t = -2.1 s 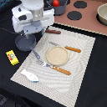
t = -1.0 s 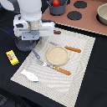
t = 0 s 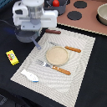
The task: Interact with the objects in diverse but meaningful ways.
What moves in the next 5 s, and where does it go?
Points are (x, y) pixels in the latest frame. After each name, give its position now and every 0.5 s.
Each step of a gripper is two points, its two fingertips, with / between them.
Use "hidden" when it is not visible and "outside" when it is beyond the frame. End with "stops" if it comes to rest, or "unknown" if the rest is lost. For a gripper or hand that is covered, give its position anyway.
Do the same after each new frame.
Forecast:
gray frying pan: (27, 35) (34, 26) (44, 19) (52, 18) (58, 21) (63, 21) (69, 20) (72, 17) (73, 15) (75, 14) (77, 13)
gripper: (38, 33)/(38, 33) (45, 22)/(45, 22) (56, 14)/(56, 14) (62, 11)/(62, 11) (63, 14)/(64, 13) (66, 13)/(66, 13) (69, 13)/(69, 13) (71, 10)/(71, 10) (71, 9)/(70, 9) (72, 7)/(72, 7) (74, 6)/(74, 6)

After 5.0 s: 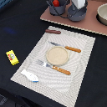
gripper: (74, 6)/(74, 6) (75, 8)/(74, 8) (77, 7)/(76, 6) (83, 5)/(77, 0) outside outside outside outside (81, 5)/outside (70, 17)/(67, 9) (61, 23)/(61, 15)

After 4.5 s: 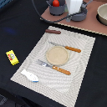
brown sausage: (53, 32) (53, 32) (53, 32) (53, 32) (53, 32) (53, 32) (53, 32) (53, 32) (53, 33) (58, 26) (67, 15)
gripper: (70, 17)/(67, 9) (61, 23)/(61, 15) (53, 30)/(56, 21) (47, 33)/(52, 25) (48, 34)/(53, 26) (49, 35)/(53, 26) (49, 36)/(53, 27) (50, 34)/(53, 29) (51, 32)/(52, 31) (55, 27)/(55, 26) (65, 14)/(65, 13)

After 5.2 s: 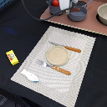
brown sausage: (72, 10) (77, 6) (82, 2) (82, 6) (80, 12) stops
gripper: (68, 10)/(69, 8) (76, 2)/(76, 1) (80, 1)/outside (81, 5)/(81, 3) (80, 8)/(80, 4) (84, 0)/outside outside outside (76, 7)/outside (68, 22)/(69, 12) (58, 38)/(62, 27)

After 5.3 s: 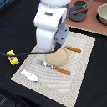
white and blue toy fish: (30, 76) (30, 76) (30, 76) (30, 76) (30, 76) (31, 76) (32, 77) (33, 77) (44, 65) (57, 48) (70, 31)
gripper: (52, 48)/(57, 36) (39, 63)/(48, 50) (33, 71)/(43, 57) (30, 77)/(40, 63) (28, 82)/(38, 69) (28, 82)/(38, 69) (28, 82)/(33, 75) (31, 81)/(35, 76) (46, 65)/(50, 60) (62, 44)/(64, 39) (74, 30)/(74, 26)

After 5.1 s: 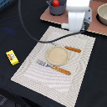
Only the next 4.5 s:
brown sausage: hidden (80, 12) (80, 12) (80, 12) (80, 13) (79, 14) (78, 14) (78, 14) hidden hidden
white and blue toy fish: (72, 27) (79, 16) (80, 10) (82, 5) (78, 6) (77, 11) (77, 13) stops
gripper: (76, 28)/(76, 24) (82, 17)/(82, 13) (85, 9)/(84, 6) (85, 4)/(84, 1) (85, 2)/outside (92, 0)/outside outside (90, 8)/outside (79, 21)/(78, 12) (71, 30)/(73, 21)

